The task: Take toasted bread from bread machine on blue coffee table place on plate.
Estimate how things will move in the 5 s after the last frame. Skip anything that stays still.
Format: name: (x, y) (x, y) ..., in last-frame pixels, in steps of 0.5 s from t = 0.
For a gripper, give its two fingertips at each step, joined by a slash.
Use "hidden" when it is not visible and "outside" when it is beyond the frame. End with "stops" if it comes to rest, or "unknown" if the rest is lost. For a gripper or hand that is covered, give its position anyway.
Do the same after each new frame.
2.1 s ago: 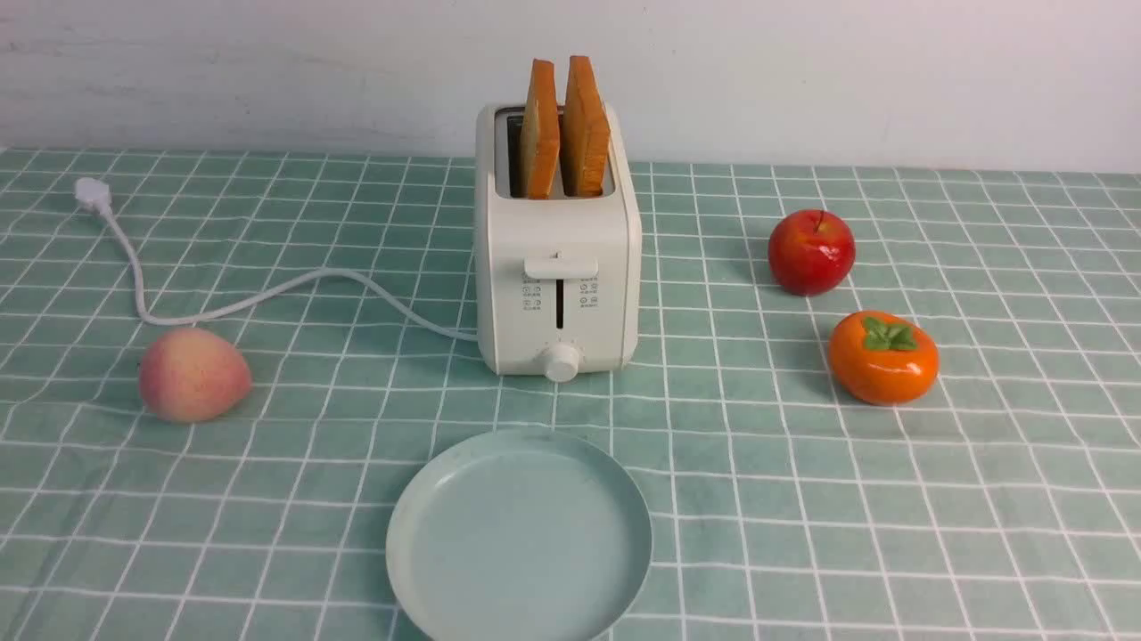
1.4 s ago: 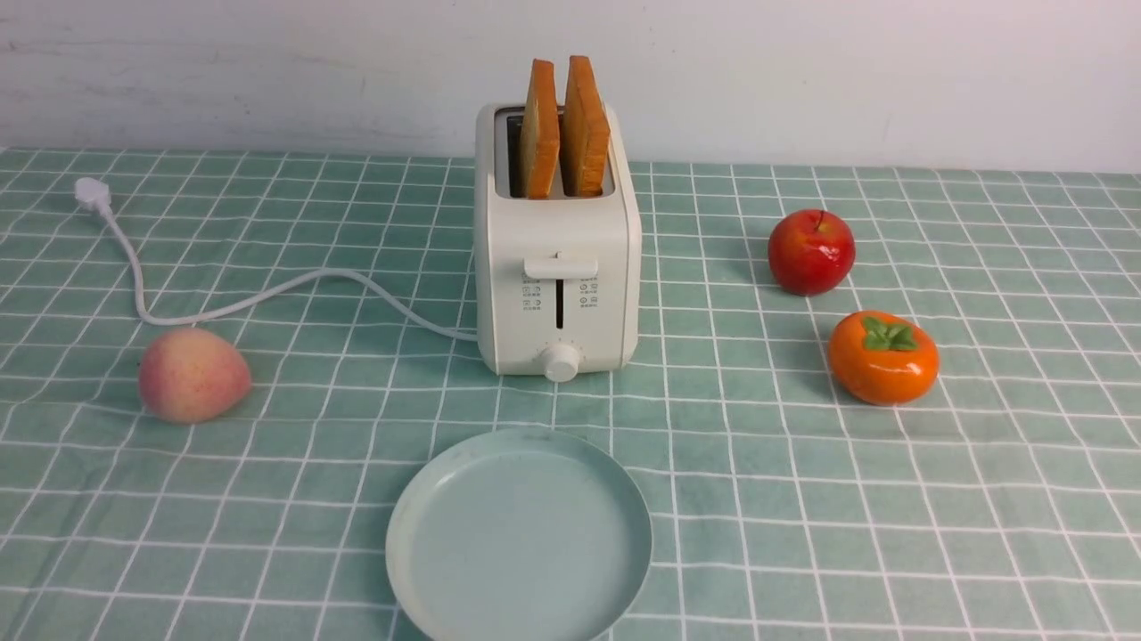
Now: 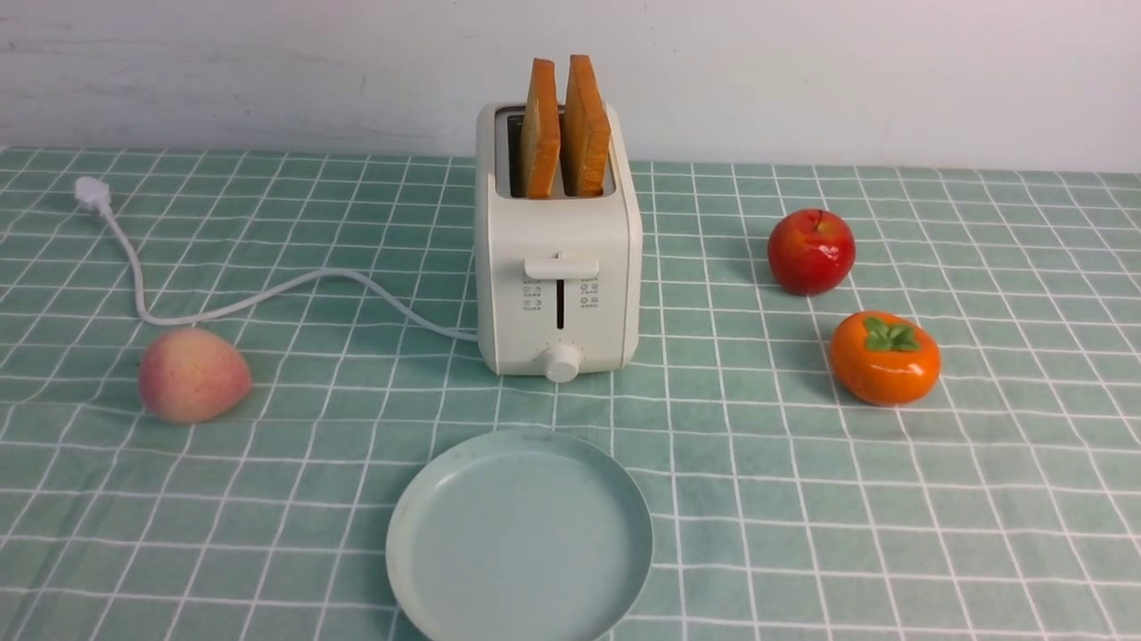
toasted bread slice: (587, 134) (587, 134) (587, 134) (587, 134) (588, 124) (593, 100) (656, 96) (658, 236) (532, 474) (524, 543) (524, 543)
robot's left gripper: outside (161, 601)/(161, 601) (185, 601)/(185, 601) (185, 567)/(185, 567) (186, 579)/(186, 579) (187, 580)/(187, 580) (187, 582)/(187, 582) (186, 578)/(186, 578) (186, 578)/(186, 578) (187, 576)/(187, 576) (239, 379)/(239, 379)
robot's right gripper: outside outside (1009, 257)/(1021, 259) (721, 155)/(776, 153) (592, 151)/(663, 143) (583, 155)/(625, 149) outside (621, 379)/(633, 379) (536, 472)/(550, 478) (637, 409)/(685, 402) (1103, 121)/(1104, 120)

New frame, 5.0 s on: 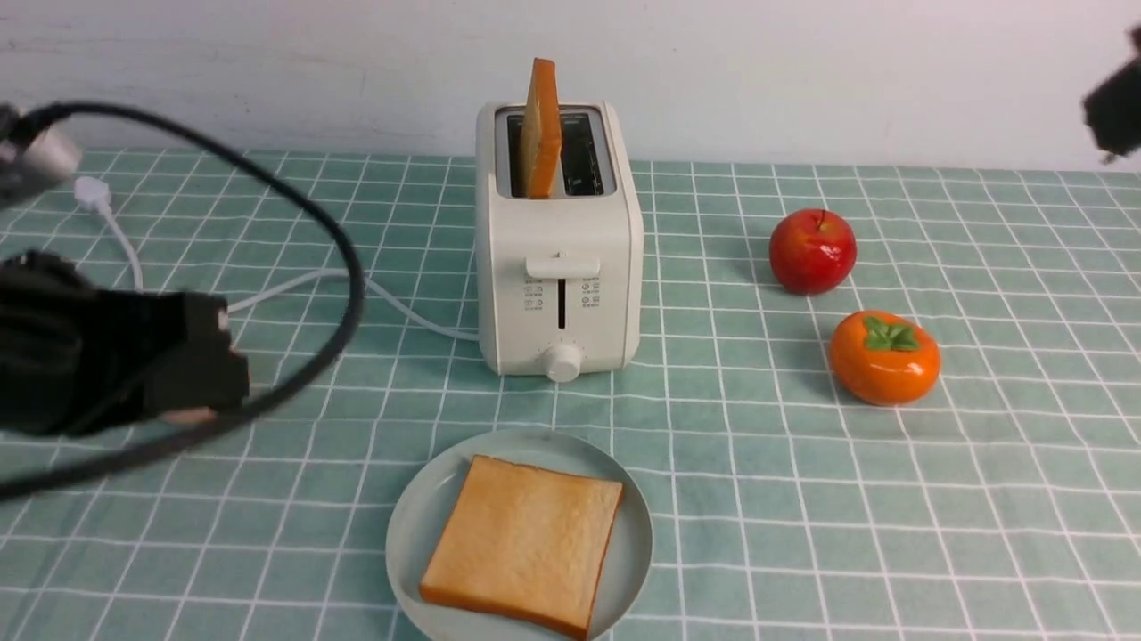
toasted bread slice: (540, 135) (540, 135) (513, 128) (485, 121) (456, 232) (460, 333) (487, 429) (513, 525) (517, 538) stops
robot's left gripper: (239, 379)/(239, 379) (457, 159)/(457, 159) (521, 137)/(587, 126) (478, 134)/(492, 133) (343, 28)/(364, 28) (529, 443)/(545, 440) (474, 511)/(506, 505) (346, 490)/(391, 491) (300, 505)/(300, 505) (125, 526)/(125, 526) (74, 534)/(74, 534)
robot's right gripper: (1103, 121)/(1104, 120) outside outside outside outside outside outside outside outside outside outside

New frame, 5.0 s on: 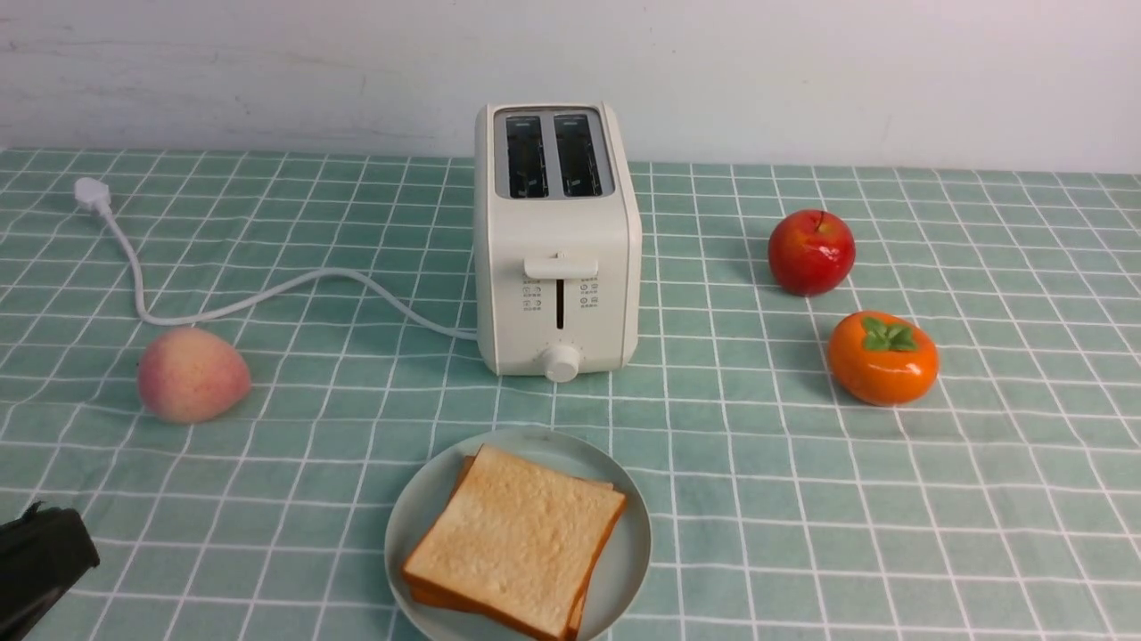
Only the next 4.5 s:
robot's left gripper: (74, 534)/(74, 534) (12, 585)/(12, 585) outside stops

